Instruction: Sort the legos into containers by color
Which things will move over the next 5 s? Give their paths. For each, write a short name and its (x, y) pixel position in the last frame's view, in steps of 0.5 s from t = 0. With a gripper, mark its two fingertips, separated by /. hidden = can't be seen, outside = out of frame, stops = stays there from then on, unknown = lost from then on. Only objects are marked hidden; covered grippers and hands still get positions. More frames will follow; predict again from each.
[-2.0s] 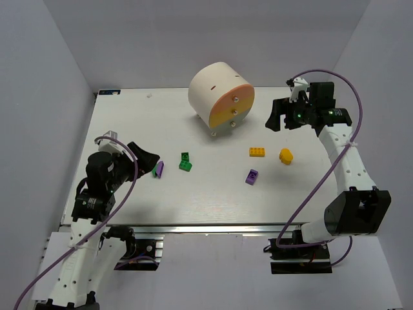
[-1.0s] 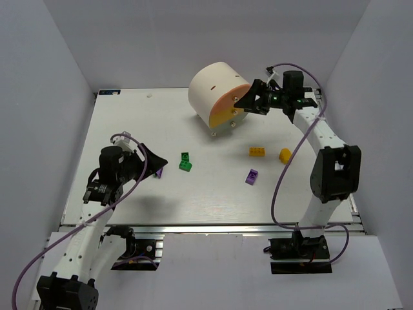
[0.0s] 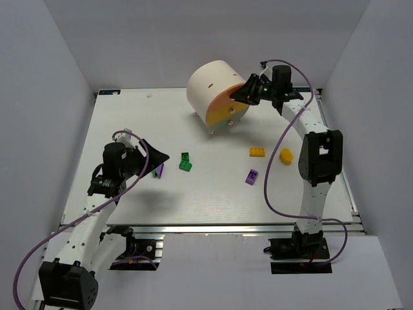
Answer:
salmon orange drawer: (229, 97) (232, 102) (236, 105) stops
small green lego brick: (185, 157) (185, 157) (185, 157) (185, 157) (185, 157) hidden hidden hidden (238, 103) stops
robot's left gripper: (156, 164)/(168, 156) (161, 164)/(172, 155) (168, 154)/(181, 145) (176, 155)/(191, 152) (181, 157)/(193, 156) (184, 147)/(192, 146) (216, 92)/(224, 92) (227, 93)/(239, 93) (226, 88)/(229, 88) (150, 135)/(167, 127) (137, 164)/(153, 153)
robot's right gripper: (231, 96)/(233, 98) (240, 109)/(242, 110) (242, 115)/(250, 120) (247, 127)/(256, 128) (254, 129)/(264, 129) (259, 133)/(262, 132) (258, 145)/(258, 145) (256, 153)/(258, 151) (241, 169)/(242, 155) (206, 186)/(207, 169) (190, 175)/(196, 161)

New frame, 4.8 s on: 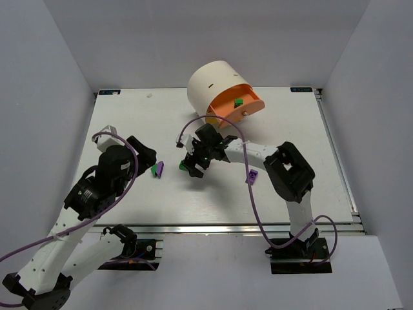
larger green lego brick: (185, 166) (185, 166) (188, 138) (199, 101) (216, 97) (234, 93) (223, 106) (220, 108) stops
robot's left gripper: (138, 161)/(154, 151) (136, 169)/(152, 157) (137, 181)/(152, 168) (143, 185)/(158, 173) (147, 182)/(163, 170) (149, 183)/(165, 171) (153, 180)/(166, 172) (158, 176)/(163, 174) (150, 166)/(163, 160) (149, 169)/(160, 157) (148, 177)/(157, 159)
robot's right gripper: (191, 175)/(197, 160) (184, 172)/(190, 160) (186, 171)/(188, 165) (203, 94)/(208, 87) (234, 88)/(240, 85) (234, 92)/(241, 87) (238, 91)/(242, 89) (241, 124)/(243, 115) (241, 167)/(240, 155) (241, 185)/(238, 173) (240, 190)/(237, 178)

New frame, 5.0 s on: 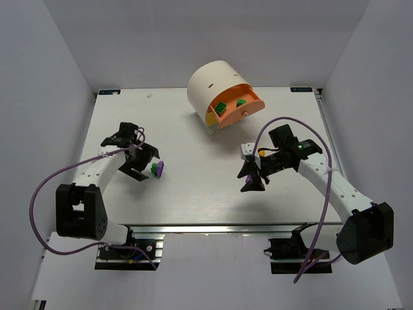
small green lego brick: (154, 170) (154, 170) (154, 170) (154, 170) (154, 170) (155, 170) (160, 167) (164, 161) (166, 158) stops
wide purple lego brick: (159, 169) (159, 169) (159, 169) (159, 169) (159, 171) (160, 171) (166, 168) (171, 161) (172, 159) stops
robot's left gripper: (148, 177)/(157, 159) (149, 180)/(158, 163) (151, 177)/(159, 162) (151, 177)/(157, 161) (152, 177)/(157, 164) (154, 176)/(159, 166) (158, 170)/(163, 159) (165, 163)/(170, 153) (167, 161)/(172, 151) stops
robot's right gripper: (240, 190)/(237, 178) (239, 192)/(237, 180) (239, 192)/(237, 179) (240, 194)/(237, 181) (239, 194)/(237, 181) (234, 188)/(232, 178) (203, 180)/(205, 171) (178, 165)/(186, 161) (173, 166)/(184, 164) (169, 161)/(178, 158) (170, 159)/(174, 158)

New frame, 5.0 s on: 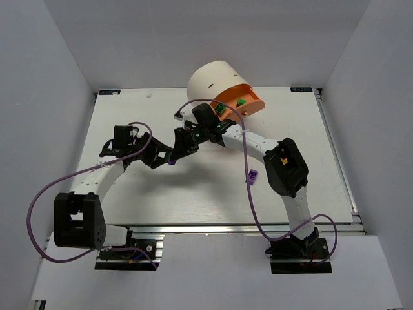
small green lego brick: (241, 103) (241, 103) (241, 103) (241, 103) (241, 103) (241, 103) (241, 103) (241, 103) (241, 103) (238, 100) (236, 96)
small green lego brick: (167, 156) (168, 159) (165, 157) (160, 155) (159, 140) (182, 106) (210, 84) (230, 88) hidden hidden hidden
wide purple lego brick: (173, 158) (174, 160) (188, 159) (201, 161) hidden hidden (207, 170) stops
robot's left gripper: (169, 159)/(173, 150) (169, 161)/(174, 152) (166, 158)/(172, 149) (156, 162)/(164, 154) (152, 141)/(161, 134) (162, 95)/(171, 91) (205, 87)/(213, 84) (229, 94)/(238, 92) (229, 87)/(239, 83) (192, 103)/(207, 101) (176, 135)/(192, 130)
robot's right gripper: (170, 159)/(174, 158) (173, 162)/(177, 160) (183, 162)/(187, 160) (203, 165)/(207, 159) (210, 176)/(214, 163) (211, 172)/(211, 167) (238, 183)/(238, 183) (245, 164)/(245, 164) (247, 140)/(248, 139) (240, 121)/(242, 120) (235, 107)/(238, 106)

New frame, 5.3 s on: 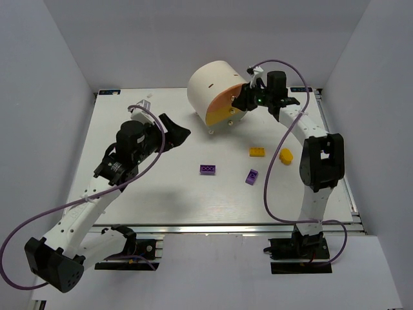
yellow drawer: (228, 110) (228, 110) (228, 110) (228, 109) (231, 112) (236, 115) (238, 117) stops
robot's left gripper: (173, 137)/(189, 131) (171, 147)/(186, 140) (171, 150)/(186, 143) (173, 153)/(188, 145) (182, 155)/(198, 147) (192, 158)/(210, 154) (197, 160)/(215, 159) (195, 159)/(214, 159) (197, 167)/(216, 168) (200, 169)/(215, 170) (206, 150)/(222, 149)
robot's right gripper: (232, 104)/(235, 103) (232, 111)/(238, 109) (230, 110)/(237, 108) (231, 109)/(234, 109) (234, 113)/(237, 113) (242, 121)/(245, 120) (244, 123)/(247, 123) (243, 126)/(248, 125) (247, 129)/(256, 128) (252, 131)/(262, 130) (261, 136)/(261, 136)

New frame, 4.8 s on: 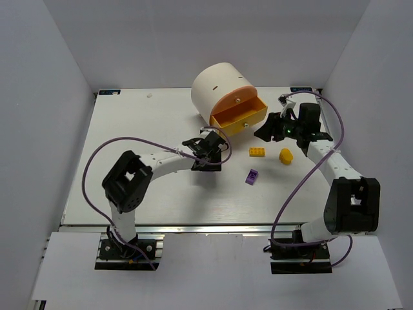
narrow purple lego brick: (252, 177) (252, 177) (252, 177) (252, 177) (252, 177) (252, 177) (252, 177) (245, 168) (239, 128) (233, 118) (231, 120)
robot's left gripper: (201, 168)/(216, 168) (219, 117)/(236, 113) (225, 114)/(240, 109) (223, 114)/(240, 108) (224, 111)/(227, 110) (170, 157)/(188, 150) (162, 174)/(180, 166) (164, 174)/(182, 165) (167, 173)/(184, 165) stops
robot's right gripper: (255, 133)/(263, 131) (262, 141)/(262, 141) (263, 144)/(264, 144) (255, 159)/(263, 153) (258, 174)/(259, 162) (261, 179)/(253, 163) (257, 182)/(247, 170) (253, 178)/(248, 172) (241, 128)/(242, 119) (236, 114)/(239, 99) (236, 108)/(236, 108)

